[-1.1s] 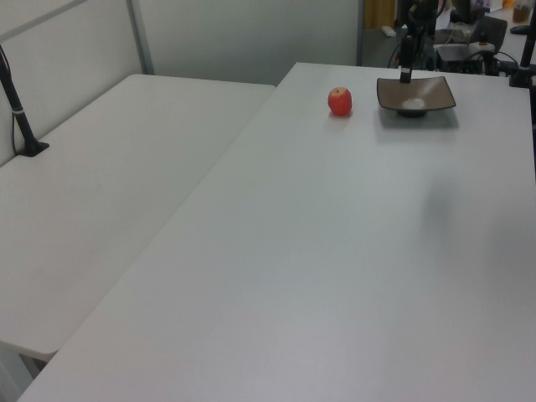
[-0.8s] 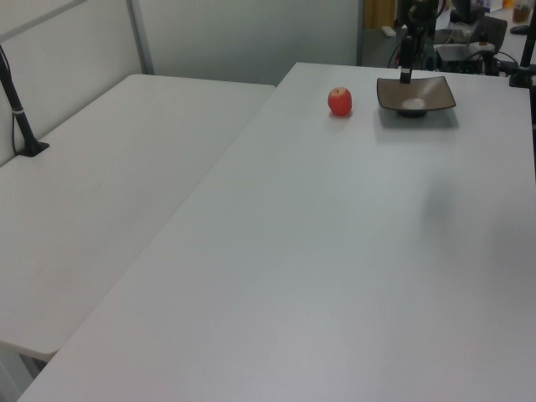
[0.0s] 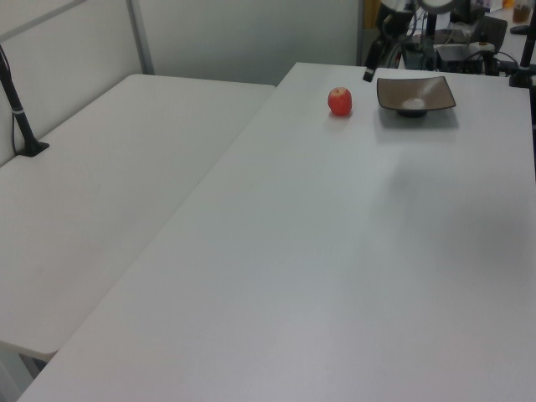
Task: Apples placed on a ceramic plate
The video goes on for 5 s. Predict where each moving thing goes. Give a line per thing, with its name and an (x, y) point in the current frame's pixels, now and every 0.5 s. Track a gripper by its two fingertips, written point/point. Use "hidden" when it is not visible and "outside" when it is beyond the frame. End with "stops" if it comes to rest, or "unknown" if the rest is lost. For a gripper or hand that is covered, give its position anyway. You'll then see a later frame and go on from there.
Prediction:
red apple: (340, 101) (340, 101) (340, 101) (340, 101) (340, 101) (339, 101) (341, 88) (358, 67) (392, 77) (415, 93) (422, 95)
gripper: (378, 64)/(366, 79) (363, 65)/(350, 82) (363, 76)/(349, 93) (355, 81)/(343, 100) (348, 86)/(336, 105) (343, 90)/(333, 106) (344, 79)/(334, 93) (360, 56)/(349, 69) (395, 61)/(386, 74) (402, 63)/(390, 82) (423, 60)/(412, 78)

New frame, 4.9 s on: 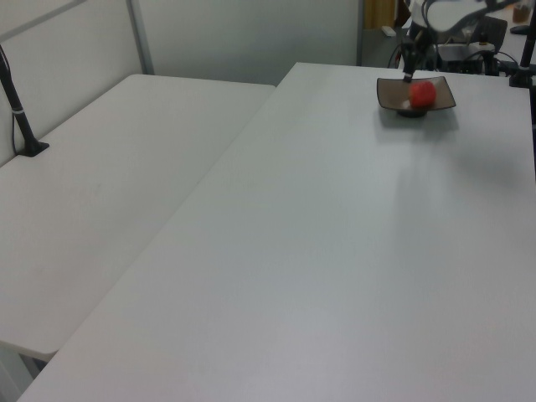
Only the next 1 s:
gripper: (419, 63)/(408, 80) (433, 49)/(421, 61) (411, 71)/(399, 85)

